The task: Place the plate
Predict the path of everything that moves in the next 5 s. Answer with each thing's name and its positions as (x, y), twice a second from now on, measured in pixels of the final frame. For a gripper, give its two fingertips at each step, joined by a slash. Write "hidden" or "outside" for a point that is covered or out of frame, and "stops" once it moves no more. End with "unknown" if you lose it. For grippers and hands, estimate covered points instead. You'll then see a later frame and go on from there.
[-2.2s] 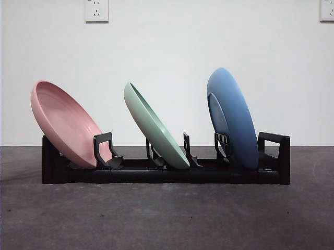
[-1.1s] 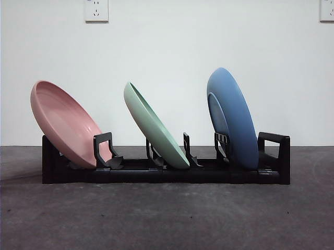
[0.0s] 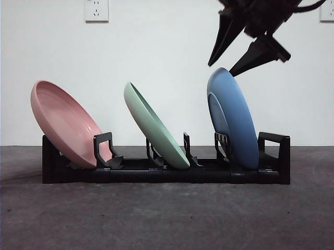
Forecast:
blue plate: (233, 118) (236, 92) (252, 21) (207, 55) (167, 147) (150, 203) (148, 211) stops
pink plate: (71, 124) (71, 124) (71, 124) (71, 124) (71, 124) (71, 124) (71, 124) (71, 124) (71, 124) (69, 123) (59, 86)
left gripper: outside outside outside outside outside outside outside (5, 31)/(32, 27) (18, 75)/(54, 73) (31, 84)/(47, 85) (23, 51)/(29, 53)
right gripper: (209, 66)/(227, 77) (212, 68)/(218, 68) outside outside (125, 142)/(131, 135) (80, 181)/(100, 176) (103, 93)/(140, 95) (283, 23)/(301, 33) (317, 21)/(333, 32) stops

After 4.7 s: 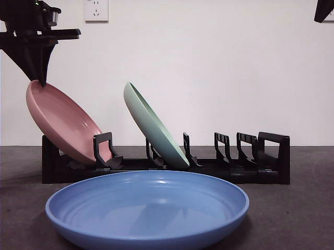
pink plate: (68, 122) (55, 70) (44, 57) (35, 77) (52, 87) (75, 130) (102, 169) (122, 189) (137, 198) (145, 201) (145, 201)
left gripper: (37, 85)/(43, 86) (17, 37)/(23, 39) (2, 19)/(7, 20) outside outside outside (24, 147)/(30, 144) (45, 161)/(52, 160) (38, 176)/(66, 166) (3, 81)/(27, 68) outside
right gripper: (317, 21)/(333, 32) (317, 21)/(333, 32) (320, 22)/(333, 33) (320, 22)/(333, 33) (322, 23)/(333, 34) (325, 25)/(333, 36) (327, 26)/(333, 36) (327, 26)/(333, 36) (327, 26)/(333, 36) (327, 26)/(333, 36) (215, 35)/(228, 49)

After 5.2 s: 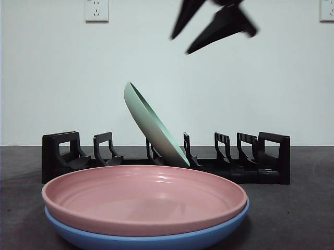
green plate: (156, 126) (156, 126) (156, 126) (155, 120) (145, 74) (139, 18) (178, 51) (174, 137) (148, 176) (146, 192) (146, 191)
right gripper: (172, 39)/(187, 54) (130, 70)/(145, 81) (122, 84)/(135, 91) (124, 82)/(132, 81) (127, 69)/(132, 68) outside outside (171, 131)/(176, 124) (148, 182)/(151, 174) (144, 160)/(156, 152) (230, 98)/(246, 94)

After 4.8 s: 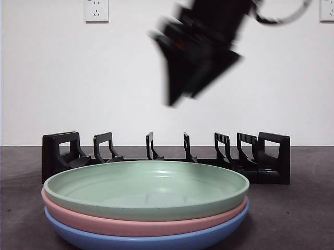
right gripper: (171, 105)/(193, 97) (329, 85)/(333, 89) outside outside outside outside outside outside outside outside outside

